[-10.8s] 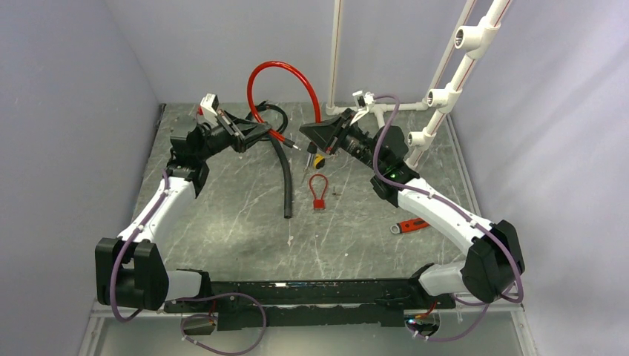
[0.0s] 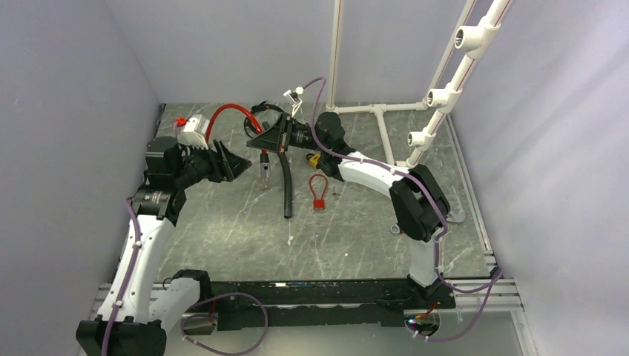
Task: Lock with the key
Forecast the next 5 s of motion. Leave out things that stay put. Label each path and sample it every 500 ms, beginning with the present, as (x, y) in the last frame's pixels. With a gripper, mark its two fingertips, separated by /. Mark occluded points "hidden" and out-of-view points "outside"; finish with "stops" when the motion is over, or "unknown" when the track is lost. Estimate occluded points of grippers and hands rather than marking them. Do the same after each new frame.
red cable lock: (240, 134) (242, 131) (245, 129) (247, 127) (250, 125) (253, 122) (255, 120) (258, 118) (260, 115) (263, 113) (265, 111)
robot's left gripper: (237, 160)/(250, 162) (255, 169)/(267, 172) (234, 163)/(246, 163) (199, 159)/(212, 163) (193, 155)/(205, 161) (210, 153)/(212, 154) (213, 136)/(214, 136) (258, 128)/(258, 129) (269, 130)/(270, 131) stops
robot's right gripper: (248, 142)/(248, 142) (248, 143)/(248, 142) (249, 142)/(249, 142) (251, 141)/(251, 141) (252, 141)/(253, 141) (252, 141)/(253, 141) (264, 134)/(265, 135) (261, 136)/(262, 137) (262, 139)/(263, 140) stops

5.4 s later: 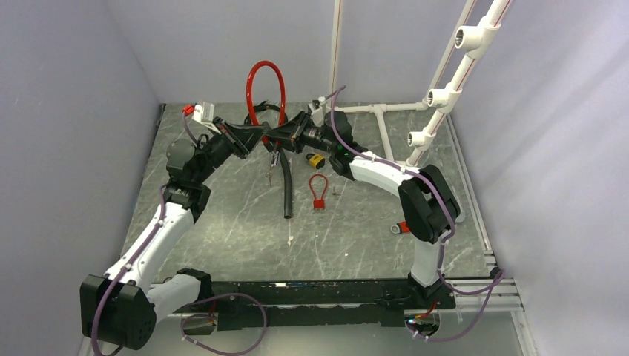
red cable lock: (267, 109) (268, 110) (269, 111) (269, 113) (270, 114) (270, 115) (271, 116) (272, 117) stops
robot's left gripper: (266, 127)/(266, 127) (265, 129)/(266, 129) (274, 136)/(274, 137) (276, 144)/(277, 144) (275, 148)/(277, 150) (274, 142)/(281, 149) (270, 140)/(283, 151) (270, 142)/(274, 145) (273, 151)/(274, 152) (267, 153)/(268, 153) (265, 149)/(266, 150)
robot's right gripper: (264, 135)/(265, 136) (264, 138)/(265, 140) (265, 144)/(266, 146) (265, 147)/(266, 149) (266, 146)/(267, 148) (264, 141)/(264, 143) (264, 138)/(264, 140) (263, 135)/(264, 137) (262, 129)/(266, 146) (265, 134)/(270, 152) (267, 132)/(270, 151)

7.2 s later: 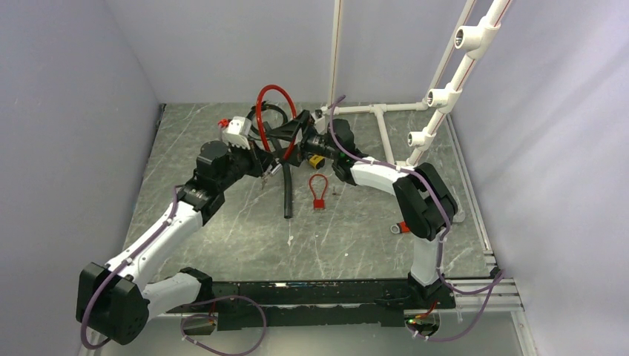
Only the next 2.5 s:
red cable lock: (276, 126) (280, 130) (280, 132) (279, 134) (274, 125) (268, 115)
robot's right gripper: (267, 133)/(271, 153) (265, 139)/(270, 159) (266, 146)/(271, 161) (266, 156)/(267, 158) (264, 147)/(264, 148) (263, 142)/(263, 143)

